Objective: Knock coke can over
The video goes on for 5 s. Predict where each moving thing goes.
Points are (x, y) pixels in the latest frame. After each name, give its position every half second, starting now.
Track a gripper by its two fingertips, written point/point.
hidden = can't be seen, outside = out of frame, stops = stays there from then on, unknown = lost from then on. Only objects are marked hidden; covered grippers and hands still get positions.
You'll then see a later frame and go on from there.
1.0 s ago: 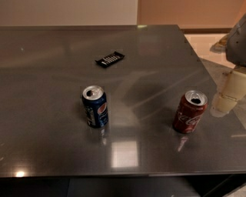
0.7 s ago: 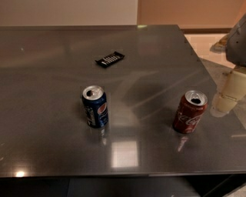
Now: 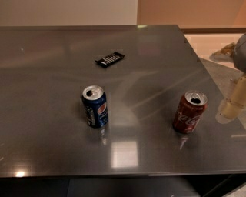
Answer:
red Coca-Cola can: (190, 112) (190, 112) (190, 112) (190, 112) (190, 112) (190, 112) (190, 111) (192, 105) (196, 97) (194, 96) (189, 96)
robot gripper: (221, 120)/(210, 58) (215, 129)/(203, 67) (209, 135)/(195, 73) (205, 136)/(192, 76) (203, 135)/(193, 77) (193, 124)/(189, 90) (189, 119)/(187, 93) (191, 110)/(189, 86) (193, 102)/(191, 78) (189, 101)/(187, 77) (185, 102)/(181, 77)

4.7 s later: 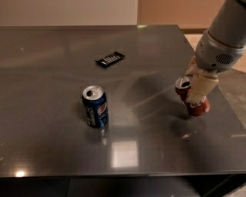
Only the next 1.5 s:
red Coca-Cola can: (193, 95) (187, 96) (181, 93) (155, 97)
robot gripper: (188, 101)/(185, 77) (184, 102)/(179, 77) (178, 100)/(172, 75) (179, 106)/(165, 67)

